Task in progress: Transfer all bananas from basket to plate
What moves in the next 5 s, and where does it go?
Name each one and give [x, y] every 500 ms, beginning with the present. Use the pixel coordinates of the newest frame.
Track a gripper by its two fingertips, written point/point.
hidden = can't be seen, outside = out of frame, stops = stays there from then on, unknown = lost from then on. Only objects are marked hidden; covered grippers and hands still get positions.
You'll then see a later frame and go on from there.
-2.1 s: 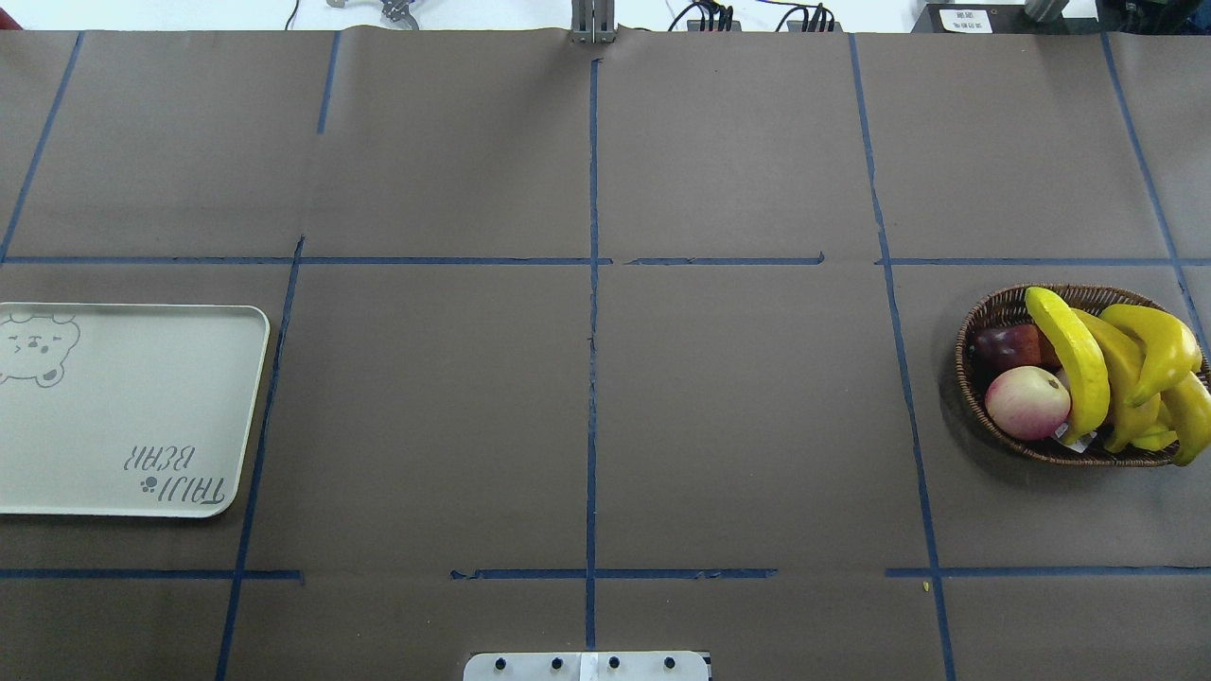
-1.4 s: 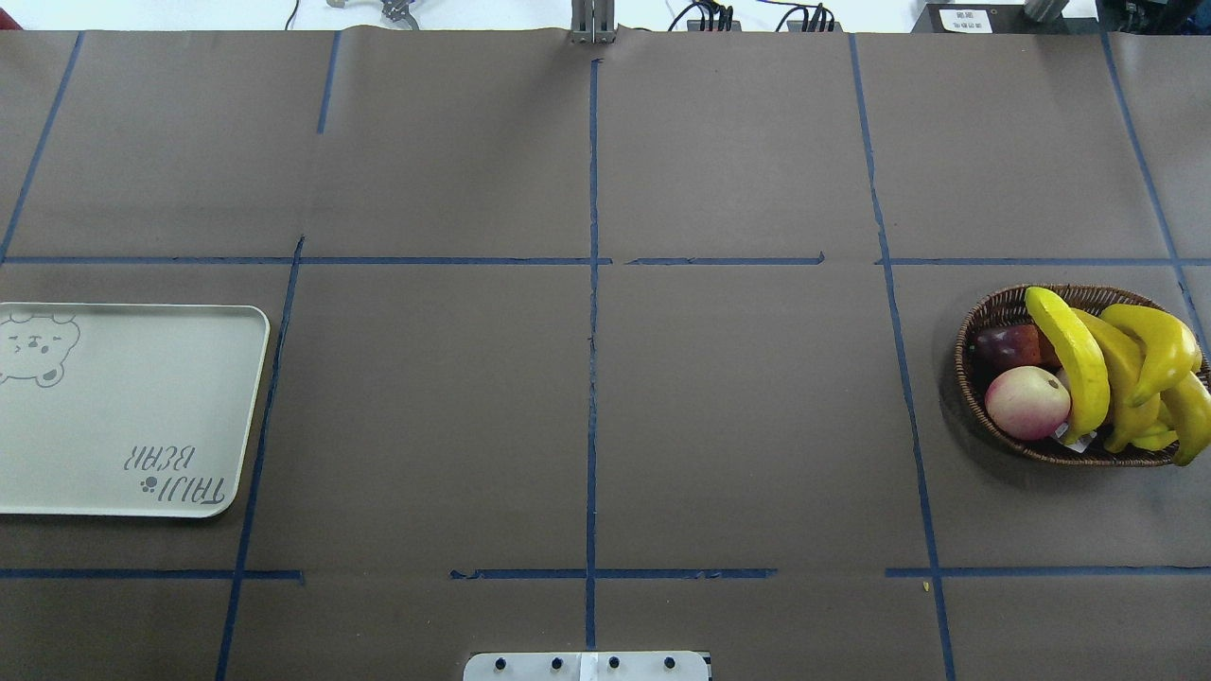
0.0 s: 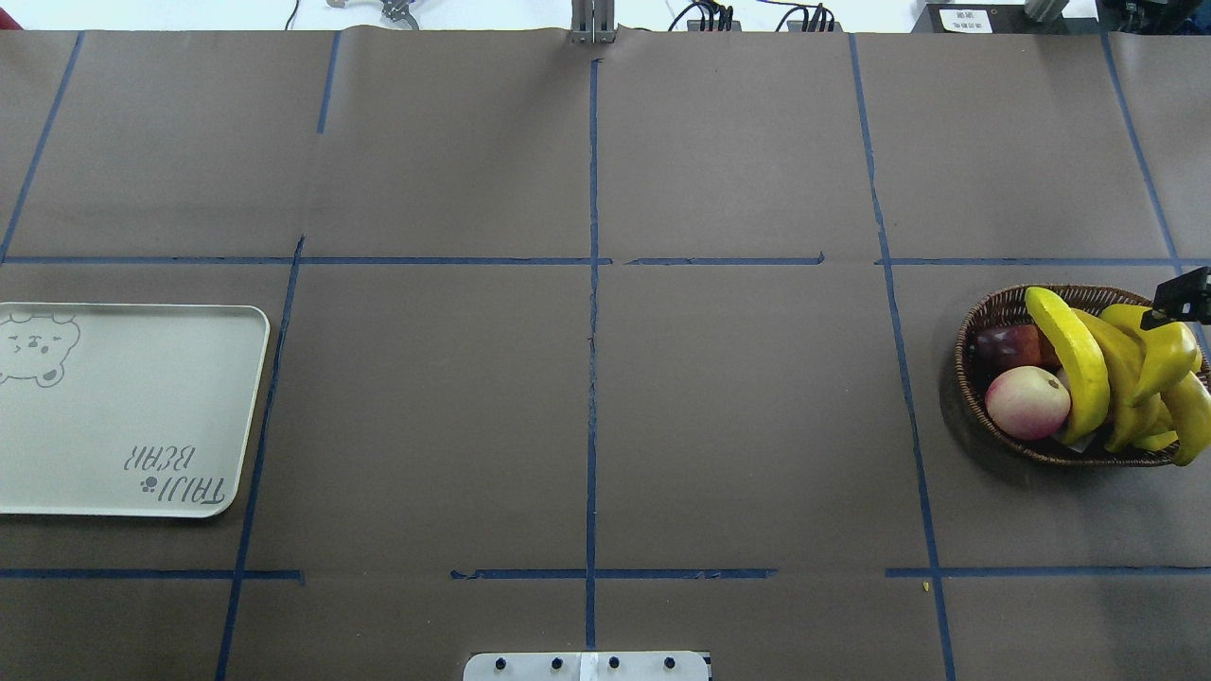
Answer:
yellow banana: [1158, 344] [1158, 344] [1156, 344] [1150, 337] [1139, 320] [1102, 282] [1065, 244] [1014, 214] [933, 202] [832, 193] [742, 214]
robot's left gripper: outside outside outside outside outside outside outside outside [75, 239]/[134, 218] [241, 269]/[300, 220] [393, 292]/[448, 232]
robot's right gripper: [1146, 330]/[1209, 358] [1150, 354]/[1207, 379] [1132, 359]/[1182, 379] [1126, 359]/[1157, 370] [1136, 327]/[1168, 335] [1136, 287]/[1167, 288] [1096, 275]/[1123, 274] [981, 250]/[1006, 248] [884, 229]/[909, 226] [816, 227]/[841, 226] [737, 257]/[762, 256]

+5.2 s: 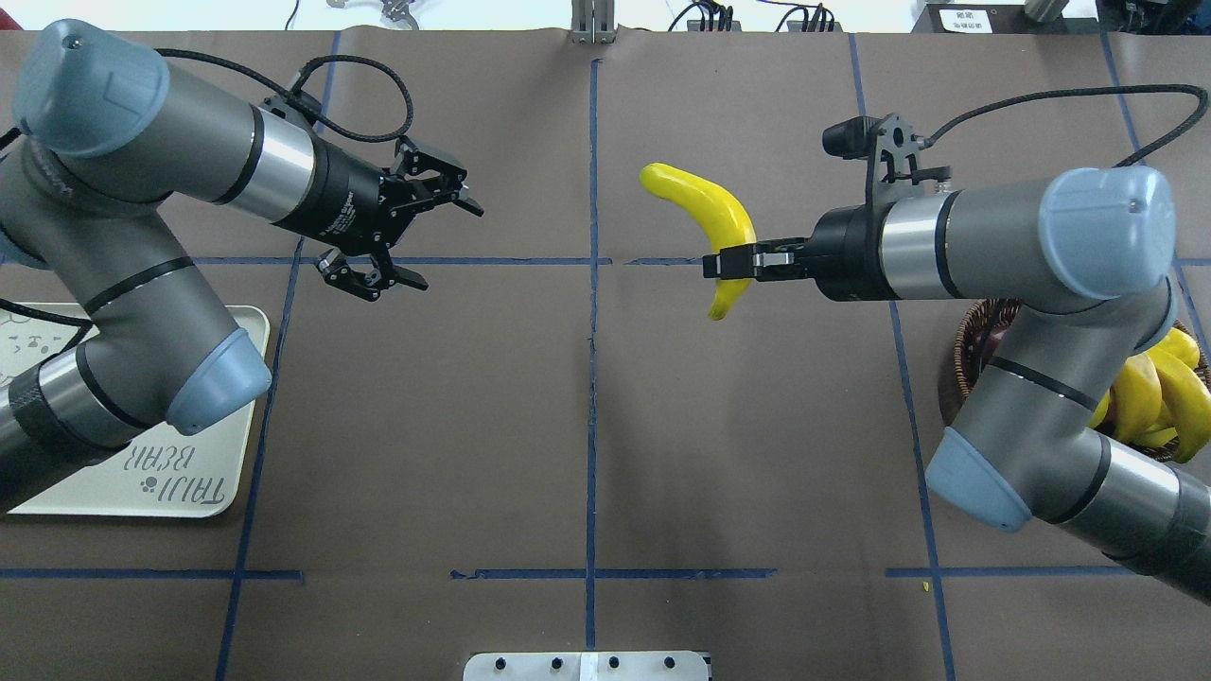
yellow banana: [713, 223] [669, 237] [625, 252] [590, 263] [591, 265] [591, 267] [586, 268] [570, 275] [469, 295] [262, 340] [98, 366]
robot's left gripper: [424, 283]/[476, 218] [506, 259]/[545, 182] [544, 261]/[578, 183] [553, 268]/[585, 191] [568, 259]/[592, 201] [578, 246]/[591, 216] [575, 246]/[587, 217] [548, 254]/[560, 226] [429, 270]/[443, 247] [264, 304]/[283, 286] [105, 330]/[129, 318]
robot's right gripper: [707, 267]/[732, 265] [626, 293]/[652, 291] [585, 305]/[612, 304] [575, 306]/[602, 305] [573, 306]/[601, 305] [574, 307]/[602, 306] [566, 307]/[622, 307] [602, 290]/[671, 294] [718, 243]/[786, 258] [842, 240]/[908, 246] [913, 240]/[981, 237]

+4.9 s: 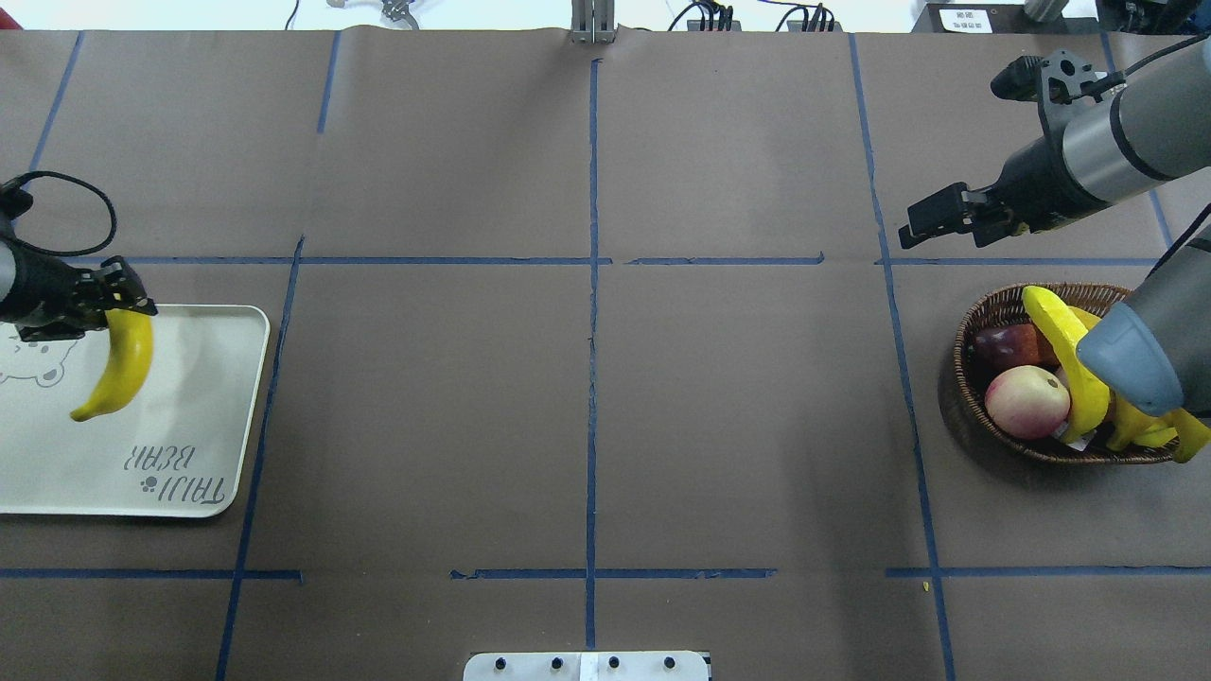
yellow banana: [123, 359] [39, 384] [10, 392] stops
robot's left gripper: [138, 322]/[161, 308] [15, 368]/[41, 357] outside/[5, 358] outside outside/[13, 272] stops
robot's right gripper: [897, 241]/[965, 239] [952, 245]/[1023, 234] [965, 254]/[1038, 241] [1008, 285]/[1078, 264] [1099, 340]/[1173, 315] [1156, 395]/outside [1168, 418]/outside [1169, 421]/outside [1161, 411]/[1201, 390] [1159, 402]/[1185, 389] [1160, 399]/[1181, 387]

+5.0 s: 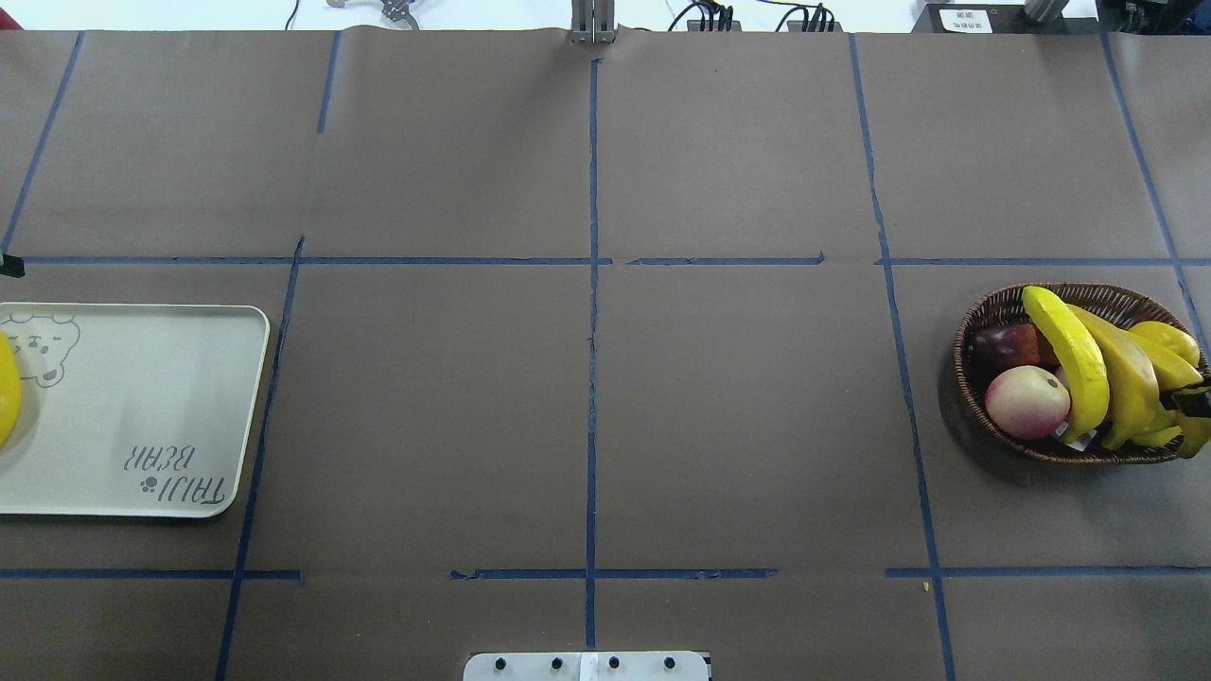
long yellow banana: [1181, 386] [1182, 352] [1172, 293] [991, 237] [851, 237] [748, 248] [653, 259] [596, 271] [578, 286] [560, 295] [556, 301]
robot's left gripper: outside/[19, 270] outside/[19, 271] outside/[26, 263] [27, 239]/[82, 210] [173, 226]/[222, 183] [305, 236]/[352, 172] [437, 244]/[477, 168] [510, 267]/[549, 191] [533, 283]/[572, 209] [535, 284]/[574, 211] [535, 287]/[572, 219]
robot's right gripper: [1160, 398]/[1182, 387] [1202, 358]/outside [1147, 296]/[1170, 289] [987, 256]/[1007, 250] [842, 256]/[861, 251] [710, 263]/[731, 263] [634, 279]/[657, 280] [575, 294]/[601, 295] [559, 312]/[585, 313] [541, 319]/[568, 319] [534, 323]/[561, 323]

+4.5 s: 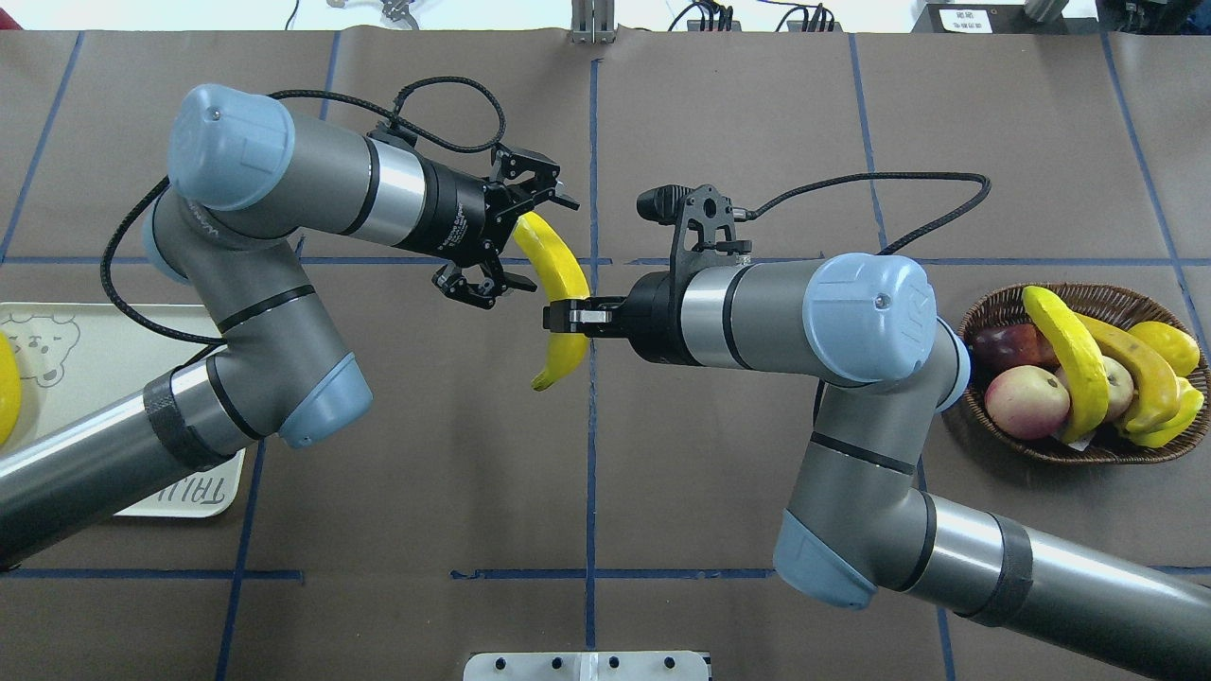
long yellow banana: [560, 295] [557, 301] [555, 303] [545, 300] [496, 301] [351, 310] [193, 332] [79, 364] [20, 382] stops
robot's left gripper: [535, 284]/[574, 211] [535, 288]/[573, 218] [547, 267]/[562, 240] [542, 264]/[555, 240] [483, 266]/[496, 244] [318, 271]/[334, 253] [133, 319]/[152, 306] [18, 346]/[40, 334] outside/[33, 325] outside/[44, 306] [14, 297]/[75, 262]
robot's right gripper: [542, 319]/[568, 319] [534, 323]/[561, 323] [536, 327]/[565, 327] [536, 317]/[599, 318] [590, 282]/[664, 290] [691, 260]/[765, 263] [790, 259]/[863, 255] [845, 258]/[921, 241] [848, 258]/[923, 239] [872, 265]/[946, 244] [1003, 312]/[1076, 282]

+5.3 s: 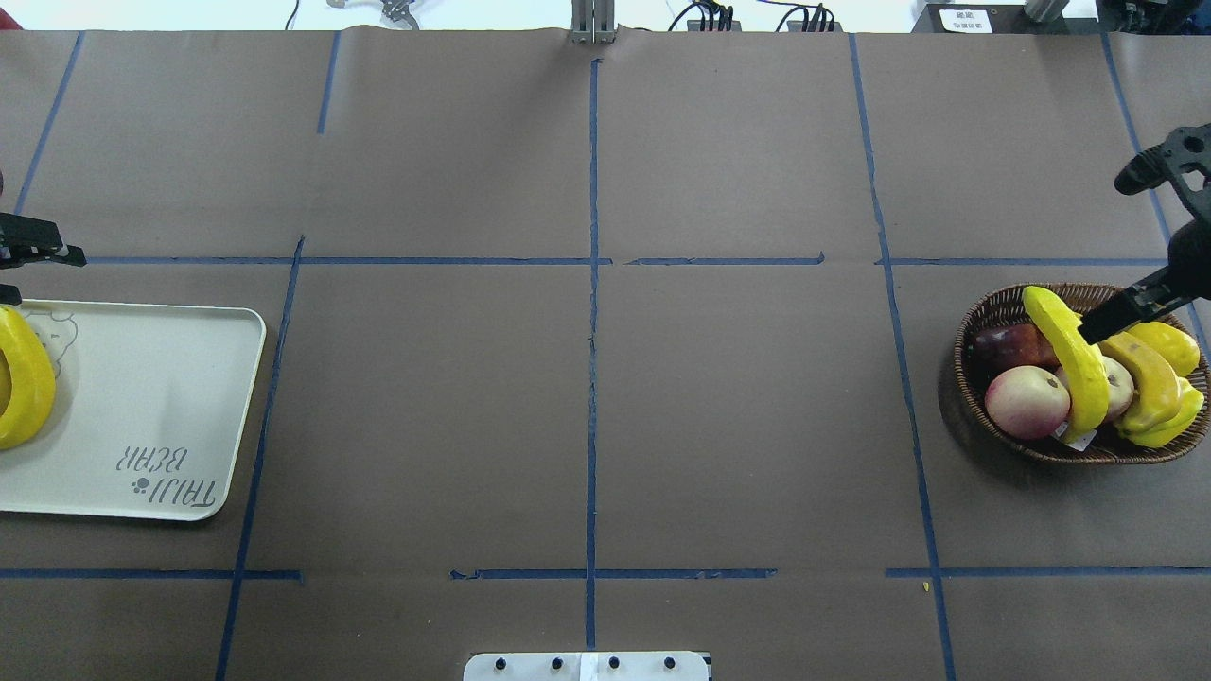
dark yellow banana: [1137, 365] [1137, 365] [1137, 365] [1137, 365] [1137, 365] [1138, 365] [1139, 365] [1142, 367] [1132, 342] [1093, 310] [997, 255]
robot's left gripper: [20, 294]/[80, 259] [23, 296]/[83, 261] [23, 297]/[84, 262] [22, 298]/[83, 263] [21, 299]/[81, 264] [21, 300]/[81, 265] [21, 300]/[82, 266] [22, 301]/[82, 266] [22, 300]/[83, 266] [26, 301]/[86, 266] [77, 294]/[134, 255]
robot's right gripper: [1096, 341]/[1169, 307] [1141, 363]/outside [1149, 368]/outside [1146, 380]/outside [1131, 388]/[1200, 381] [1125, 389]/[1190, 380] [1136, 389]/[1193, 380] [1141, 386]/[1180, 379] [1137, 375]/[1175, 367] [1147, 315]/[1188, 305] [1044, 268]/[1083, 259]

